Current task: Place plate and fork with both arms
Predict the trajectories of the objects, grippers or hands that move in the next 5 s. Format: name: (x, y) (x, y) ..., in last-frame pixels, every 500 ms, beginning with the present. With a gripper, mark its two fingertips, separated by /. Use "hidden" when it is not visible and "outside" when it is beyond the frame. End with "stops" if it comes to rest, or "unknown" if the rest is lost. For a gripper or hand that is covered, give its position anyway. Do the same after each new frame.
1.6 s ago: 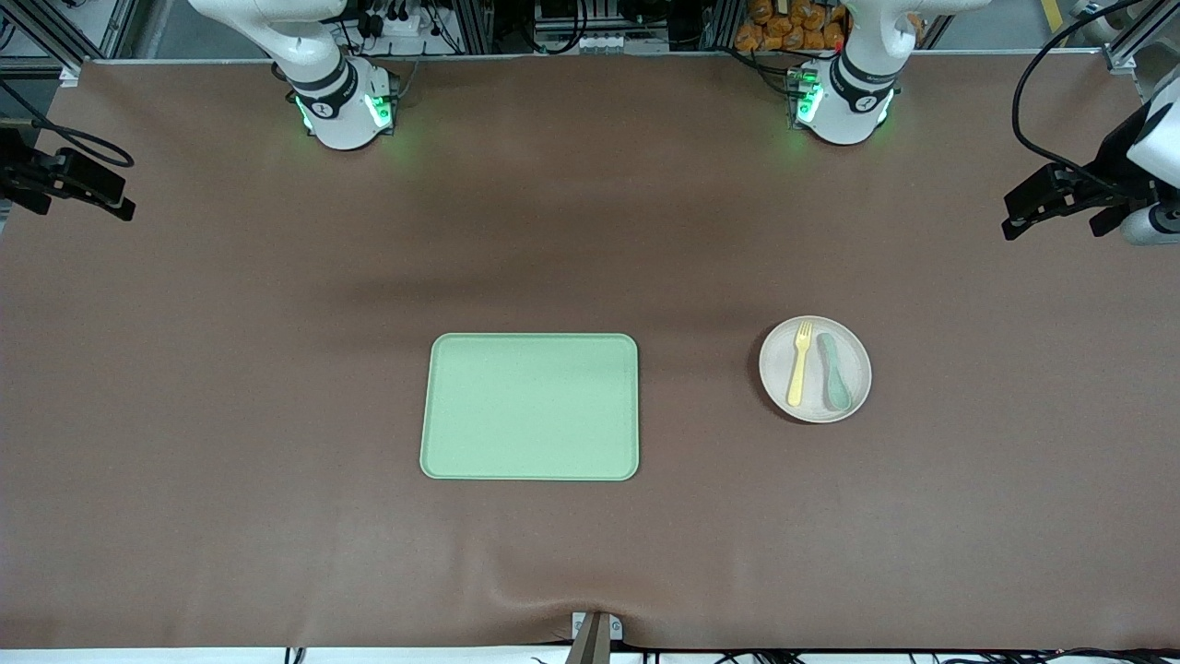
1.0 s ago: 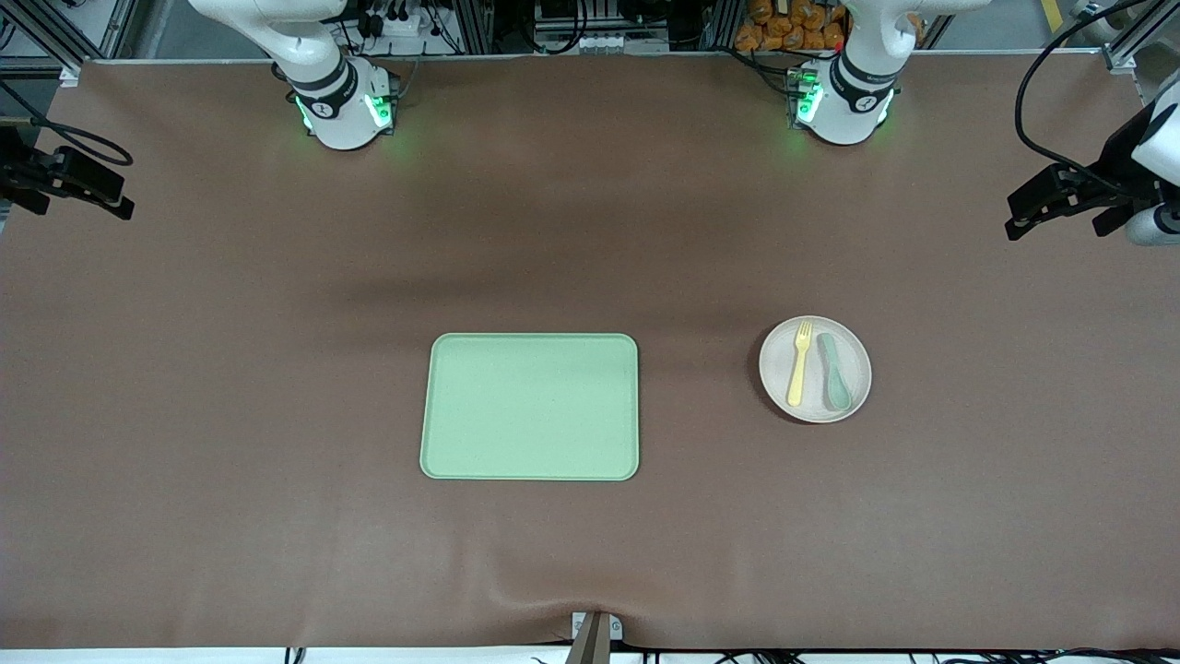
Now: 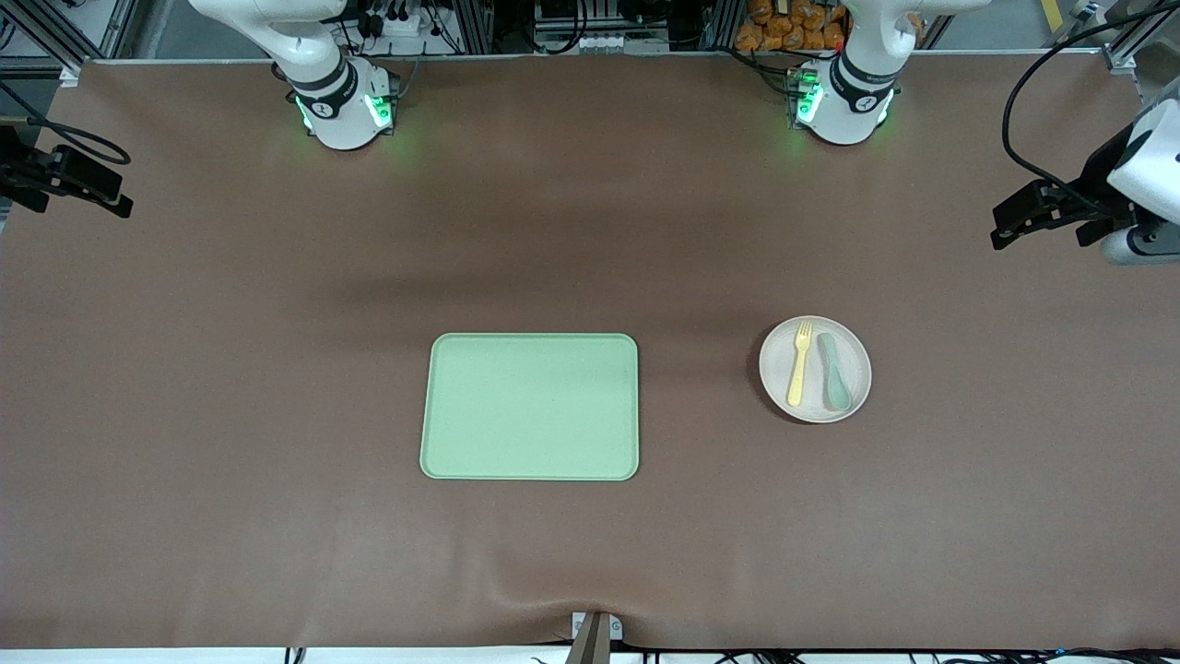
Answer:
robot's left gripper: (997, 243)/(1075, 239) (990, 256)/(1065, 252) (964, 290)/(1033, 286) (935, 308)/(998, 304) (913, 324)/(970, 319) (888, 341)/(940, 336) (880, 355)/(926, 352) (873, 363)/(908, 361) (857, 369)/(886, 367) (855, 369)/(879, 367) (856, 368)/(872, 367)

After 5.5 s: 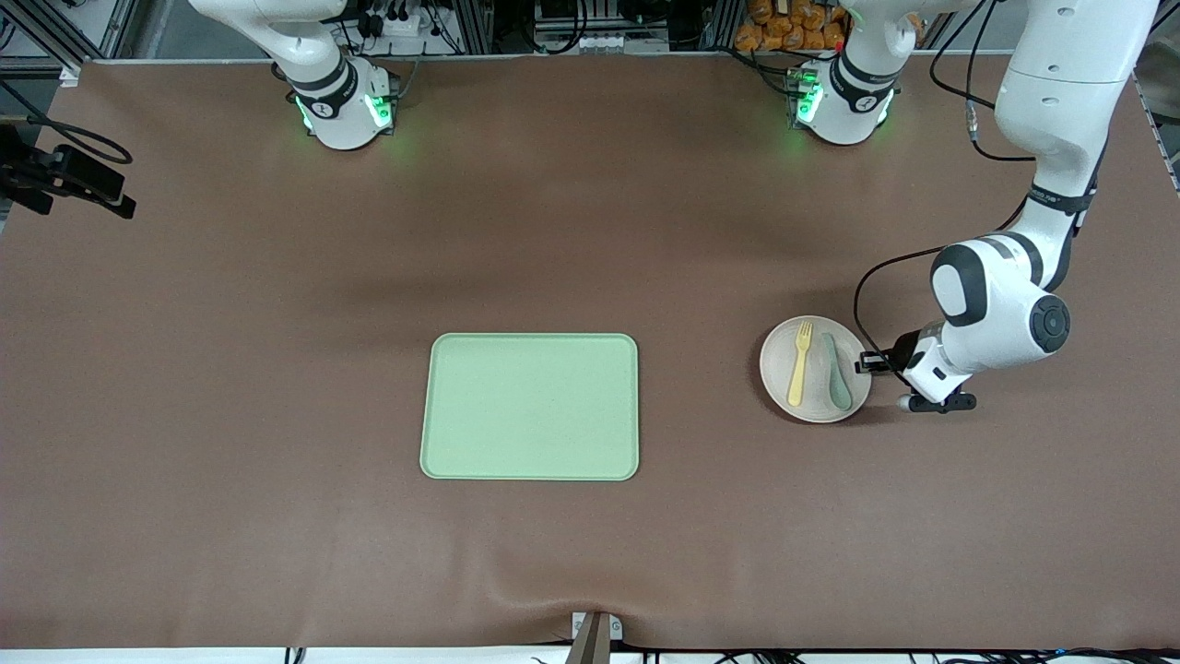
round beige plate: (815, 369) (813, 375) (805, 383) (796, 392) (765, 399) (707, 405) (643, 414) (601, 416) (564, 418) stops
yellow fork: (800, 363) (798, 368) (789, 376) (780, 384) (750, 390) (693, 397) (629, 406) (587, 410) (551, 412) stops
pale green spoon: (835, 373) (835, 377) (827, 386) (819, 395) (788, 403) (731, 408) (667, 415) (624, 417) (586, 418) stops
robot's left gripper: (857, 369)/(864, 368) (859, 372)/(861, 372) (856, 379)/(858, 379) (850, 394)/(852, 394) (821, 401)/(823, 401) (758, 400)/(760, 400) (692, 408)/(694, 408) (636, 417)/(638, 417) (611, 406)/(613, 406) (608, 402)/(610, 402) (598, 404)/(619, 402)

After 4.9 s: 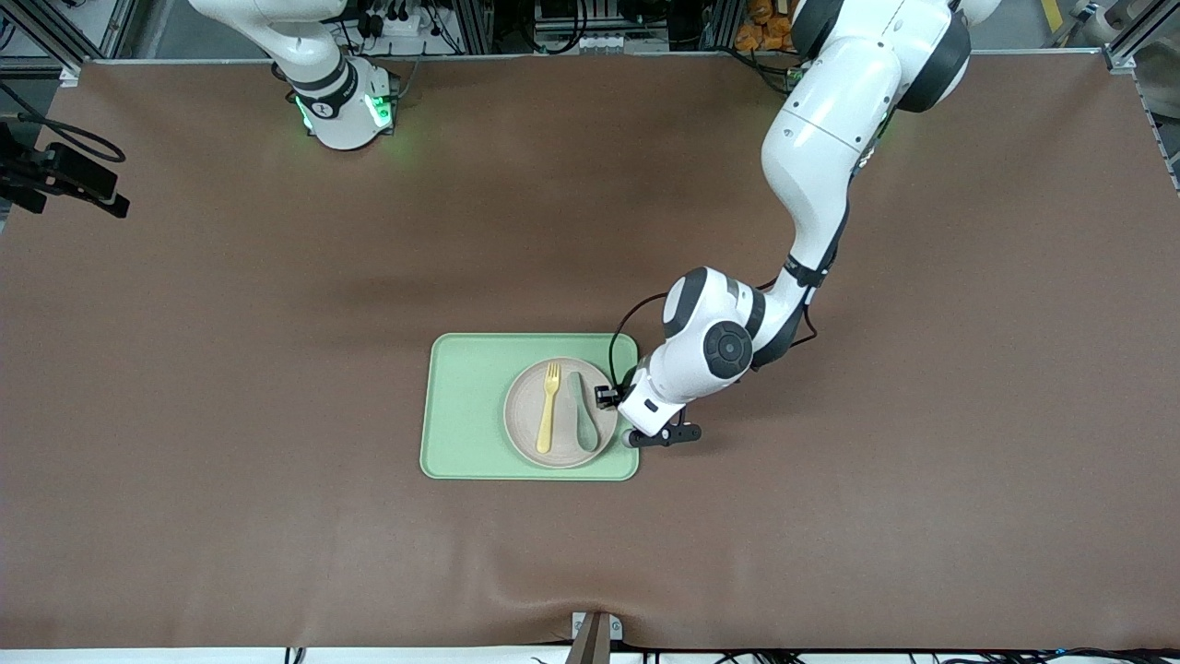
robot's left gripper: (601, 403)/(617, 401) (593, 412)/(641, 406) (690, 402)/(748, 396) (803, 385)/(864, 371) (906, 348)/(973, 330) (954, 317)/(1021, 296) (990, 305)/(1060, 287) (1017, 288)/(1092, 276) (1000, 267)/(1074, 258) (1004, 254)/(1080, 244) (1003, 253)/(1079, 243)
robot's right gripper: (46, 207)/(123, 211) (47, 208)/(124, 212) (73, 226)/(146, 229) (174, 305)/(238, 304) (275, 370)/(336, 363) (371, 406)/(429, 401) (438, 421)/(492, 418) (501, 411)/(540, 410) (522, 407)/(552, 407) (532, 407)/(556, 406) (538, 408)/(555, 409)

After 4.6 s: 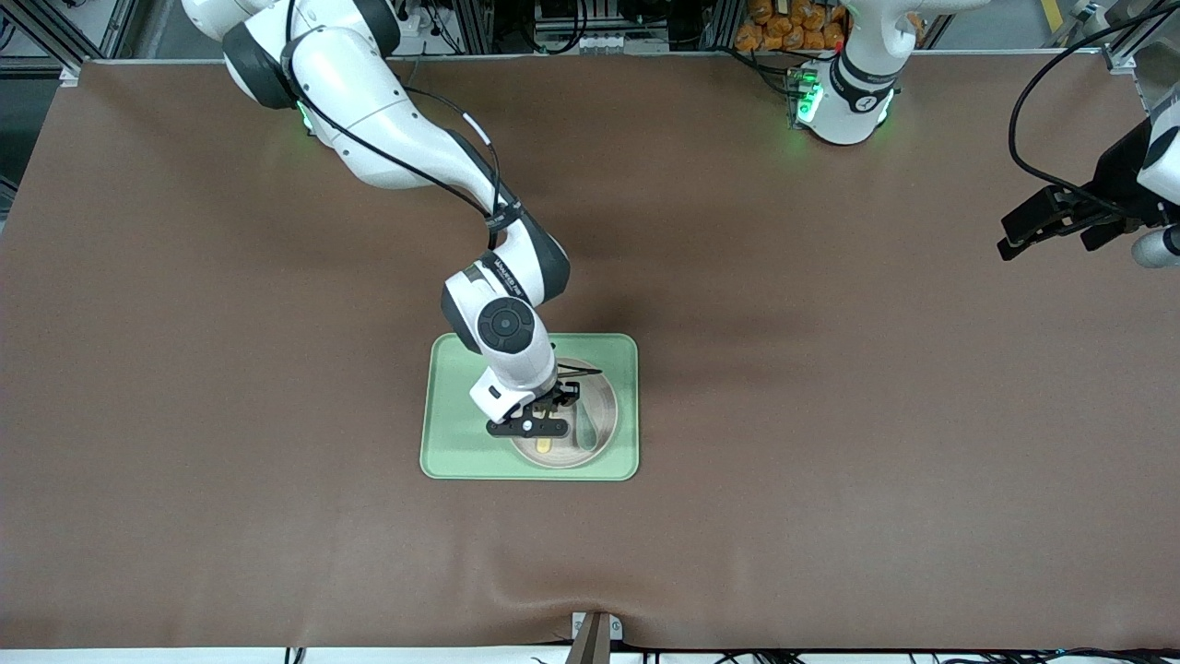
yellow fork: (548, 408) (546, 410) (545, 413) (525, 419) (481, 428) (472, 418) (464, 410) stops
robot's right gripper: (535, 407)/(554, 407) (540, 409)/(555, 409) (542, 412)/(550, 412) (519, 424)/(527, 425) (473, 428)/(482, 429) (467, 418)/(475, 419) (455, 408)/(463, 408) (450, 407)/(469, 409) (410, 402)/(459, 410) (327, 381)/(382, 395) (207, 331)/(268, 344)

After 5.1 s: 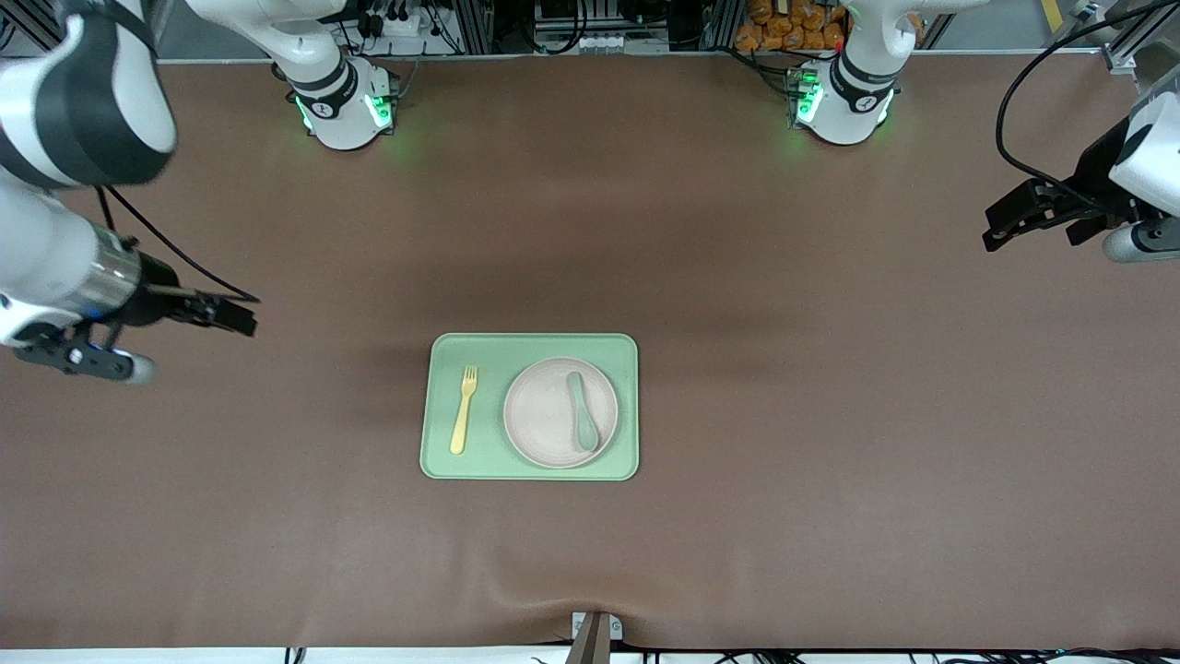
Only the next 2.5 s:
robot's right gripper: (189, 317)/(251, 330) (103, 255)/(171, 264) (68, 225)/(139, 234) (54, 226)/(129, 233) (45, 228)/(123, 230) (40, 229)/(119, 229)

